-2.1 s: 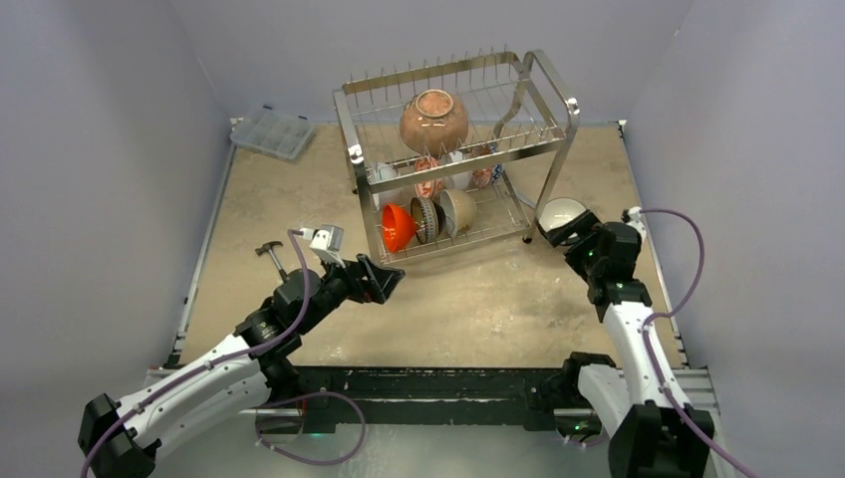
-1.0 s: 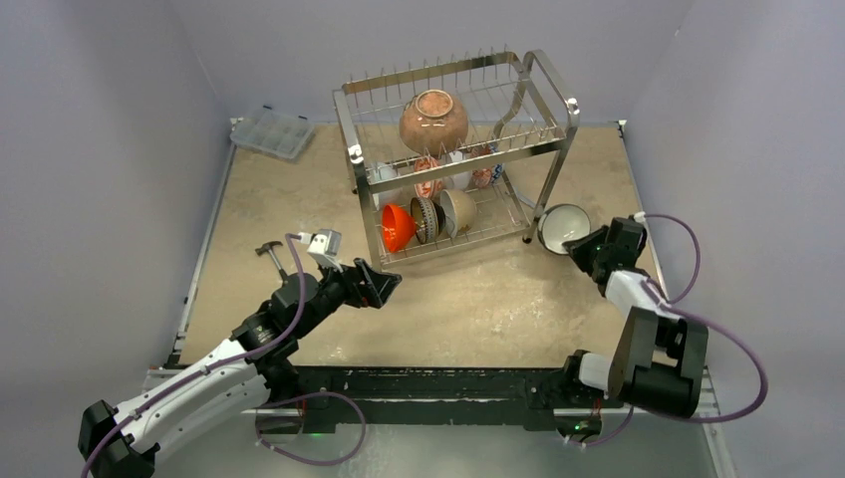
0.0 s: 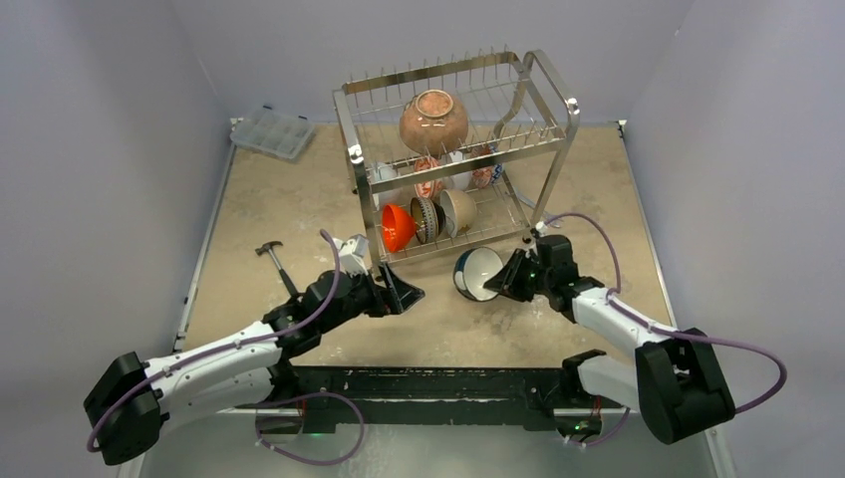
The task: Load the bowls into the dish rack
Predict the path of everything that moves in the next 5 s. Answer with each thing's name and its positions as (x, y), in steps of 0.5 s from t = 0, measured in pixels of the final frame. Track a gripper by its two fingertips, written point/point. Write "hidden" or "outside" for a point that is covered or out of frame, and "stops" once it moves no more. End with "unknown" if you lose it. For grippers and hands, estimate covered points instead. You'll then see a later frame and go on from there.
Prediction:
teal bowl with white inside: (478, 275) (452, 297) (437, 300) (434, 297) (436, 291) (438, 285) (443, 277) (441, 276) (462, 252) (487, 223) (501, 206)
robot's left gripper: (400, 293)/(423, 291) (410, 307)/(436, 308) (414, 298)/(432, 299) (406, 298)/(408, 298) (407, 287)/(408, 288) (420, 280)/(421, 280) (429, 267)/(430, 268) (427, 258)/(439, 261) (414, 251)/(439, 255) (406, 252)/(431, 257) (401, 258)/(427, 263)
robot's right gripper: (485, 285)/(490, 287) (457, 309)/(462, 310) (449, 310)/(455, 310) (440, 301)/(459, 302) (439, 282)/(463, 284) (444, 274)/(459, 279) (443, 281)/(454, 285) (445, 278)/(456, 281) (457, 264)/(474, 269) (479, 225)/(504, 228) (489, 204)/(516, 207)

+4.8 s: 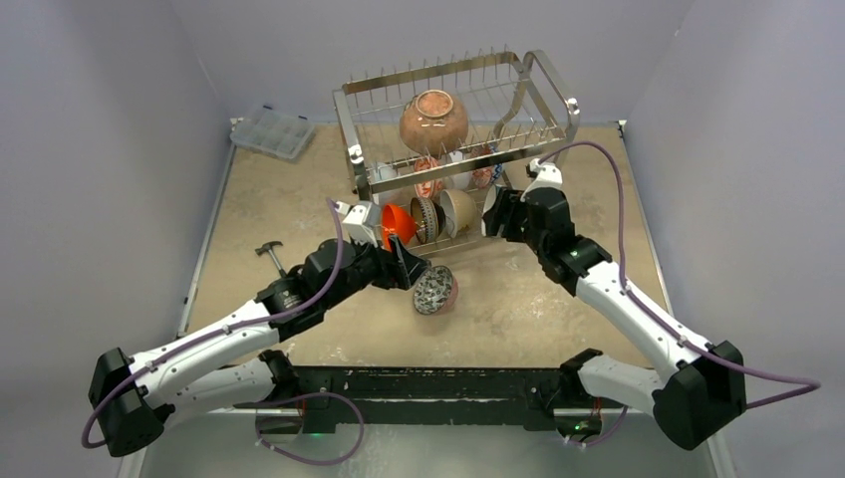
teal bowl with white inside: (499, 211) (503, 198) (499, 201) (494, 203) (491, 203) (487, 203) (490, 206) (495, 210) (503, 218) (511, 226) (513, 228)
pink patterned bowl: (436, 290) (434, 296) (436, 300) (436, 301) (436, 301) (436, 301) (436, 301) (436, 301) (438, 305) (443, 310) (452, 315)
two-tier metal dish rack: (457, 158) (457, 158) (457, 156) (457, 156) (457, 156) (457, 156) (463, 161) (472, 169) (481, 178) (488, 186) (488, 186)
large brown bowl: (434, 123) (434, 123) (434, 121) (434, 121) (434, 121) (434, 121) (440, 127) (448, 134) (458, 143) (466, 151) (466, 151)
robot's left gripper: (403, 256)/(429, 261) (396, 260)/(421, 265) (386, 261)/(412, 265) (386, 262)/(411, 267) (387, 262)/(412, 266) (387, 263)/(412, 266) (386, 268)/(411, 271) (394, 282)/(418, 285) (421, 306)/(443, 313) (435, 303)/(455, 314) (441, 297)/(462, 310)
robot's right gripper: (486, 215)/(513, 217) (489, 200)/(517, 202) (488, 204)/(515, 202) (481, 210)/(508, 205) (483, 212)/(510, 207) (481, 207)/(508, 203) (480, 204)/(518, 200) (474, 223)/(510, 220) (469, 239)/(502, 237) (465, 256)/(478, 254) (472, 265)/(472, 265)

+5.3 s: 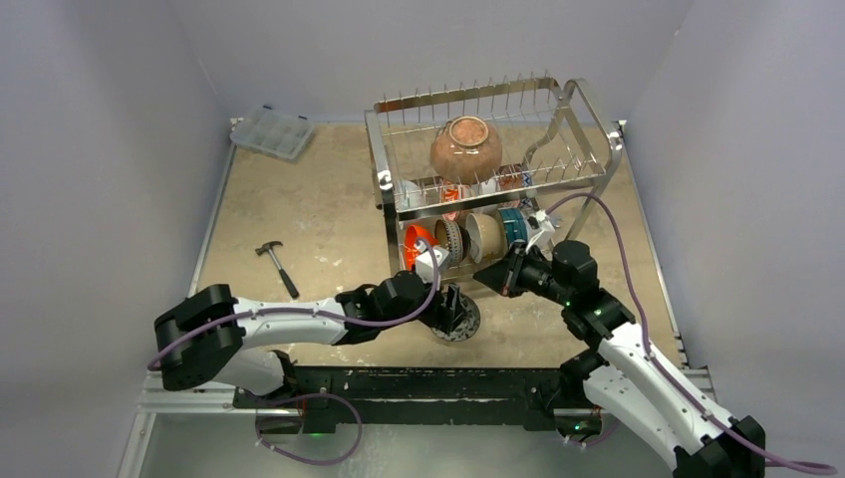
pink patterned bowl: (456, 317) (459, 317) (459, 316) (455, 314) (449, 313) (448, 315) (450, 316) (448, 312) (461, 300) (499, 249) (530, 158)
robot's left gripper: (447, 299)/(469, 313) (463, 315)/(490, 329) (468, 319)/(486, 327) (464, 319)/(465, 320) (450, 319)/(463, 325) (437, 310)/(461, 331) (442, 318)/(465, 328) (445, 319)/(449, 320) (471, 322)/(473, 325) (500, 274)/(502, 277) (539, 190)/(541, 193)
robot's right gripper: (475, 274)/(475, 274) (490, 288)/(490, 288) (500, 295)/(500, 295) (490, 284)/(490, 284) (484, 280)/(484, 280) (481, 273)/(481, 273) (486, 264)/(486, 264) (483, 271)/(493, 272) (484, 266)/(501, 265) (498, 238)/(519, 226) (539, 177)/(571, 167)

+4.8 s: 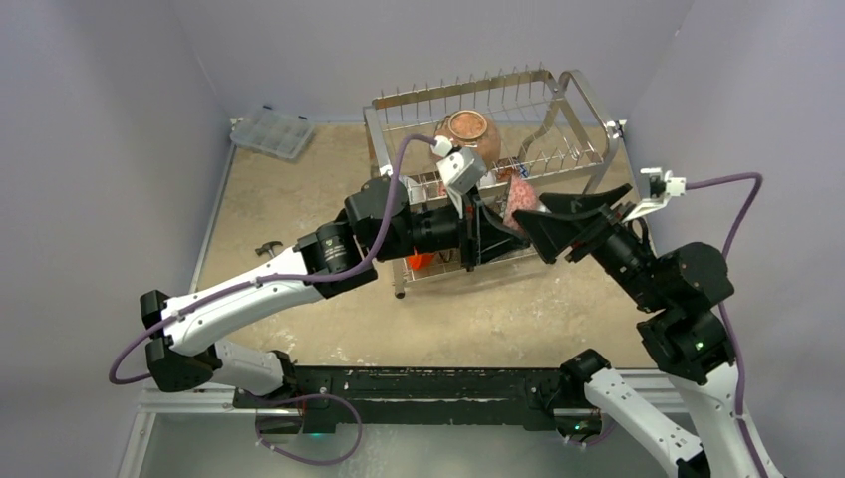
pink patterned bowl: (524, 203) (534, 123) (539, 91) (543, 94) (532, 93) (514, 91) (508, 90) (505, 86) (508, 90) (530, 88) hidden
robot's left gripper: (528, 235)/(530, 238) (541, 131)/(543, 133) (568, 99)/(570, 99) (564, 98)/(566, 97) (546, 92)/(548, 91) (518, 79)/(520, 78) (519, 80)/(521, 78) (517, 76)/(519, 74) (512, 79)/(517, 72) (485, 80)/(503, 64) (433, 61)/(462, 52)
robot's right gripper: (516, 206)/(540, 191) (563, 147)/(602, 143) (551, 124)/(596, 122) (530, 114)/(576, 113) (512, 91)/(553, 90) (519, 103)/(556, 93) (508, 105)/(545, 84) (488, 106)/(520, 83) (494, 104)/(521, 87) (516, 101)/(548, 91) (523, 103)/(557, 93)

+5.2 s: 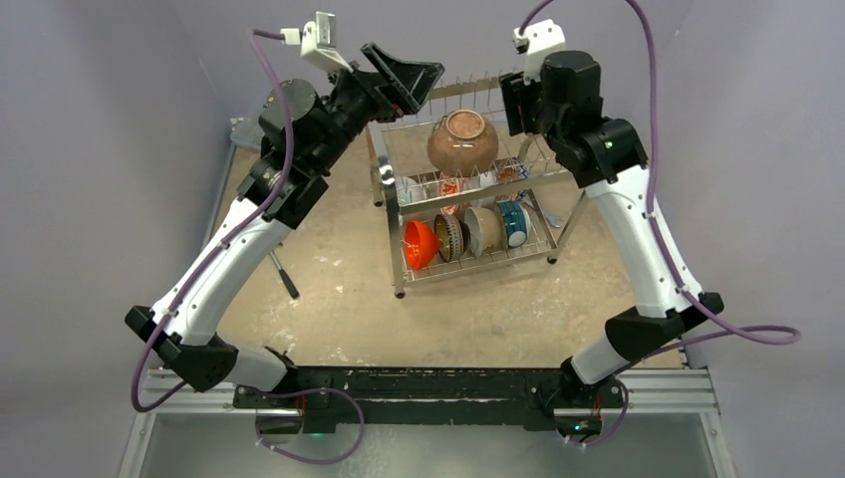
teal bowl with white inside: (512, 223) (512, 223) (512, 223) (512, 223) (512, 223) (512, 223) (512, 223) (512, 223) (511, 219) (508, 211) (505, 201)
pink patterned bowl: hidden hidden hidden hidden hidden (518, 133) (518, 133) (518, 133) (516, 129) (512, 120) (507, 110)
two-tier metal dish rack: (486, 180) (486, 180) (486, 180) (486, 180) (486, 180) (486, 180) (486, 180) (486, 180) (484, 176) (480, 168) (476, 160)
large brown bowl: (462, 143) (462, 143) (462, 143) (460, 143) (458, 144) (455, 145) (453, 147) (452, 147) (450, 142) (448, 132) (444, 124)
robot's left gripper: (408, 71)/(440, 64) (392, 107)/(426, 100) (368, 111)/(406, 104) (356, 119)/(397, 111) (350, 123)/(393, 115) (329, 126)/(374, 118) (335, 145)/(380, 141) (376, 151)/(408, 151) (376, 132)/(396, 131) (369, 113)/(387, 110) (348, 110)/(385, 106)
robot's right gripper: (514, 106)/(549, 95) (506, 112)/(539, 97) (506, 117)/(541, 100) (507, 127)/(546, 107) (500, 135)/(546, 111) (478, 128)/(526, 102) (509, 95)/(553, 84) (572, 92)/(622, 94) (568, 129)/(604, 135) (557, 109)/(588, 113) (550, 98)/(591, 102)

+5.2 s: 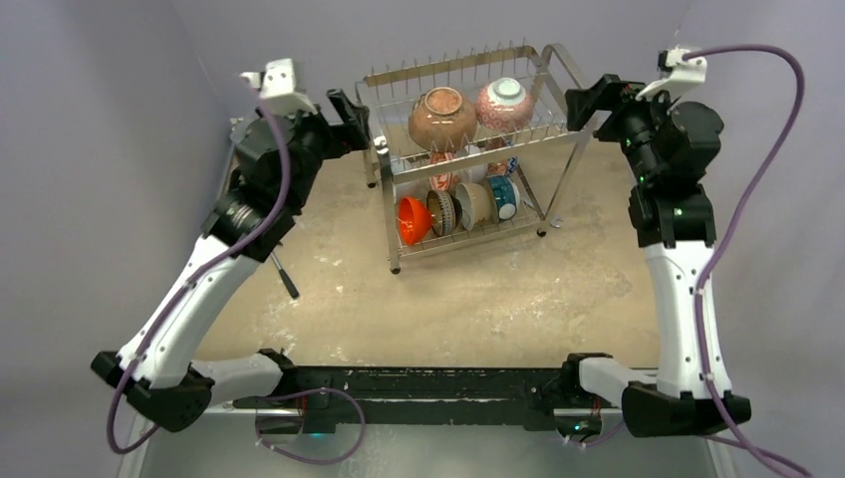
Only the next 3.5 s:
robot's left gripper: (319, 113)/(365, 107) (278, 189)/(324, 179) (291, 255)/(332, 244) (288, 234)/(329, 229) (272, 236)/(311, 230) stops
robot's right gripper: (571, 90)/(617, 93) (569, 170)/(614, 174) (547, 233)/(582, 240) (550, 238)/(587, 245) (551, 227)/(589, 231) (541, 230)/(578, 233) (543, 204)/(580, 206) unknown

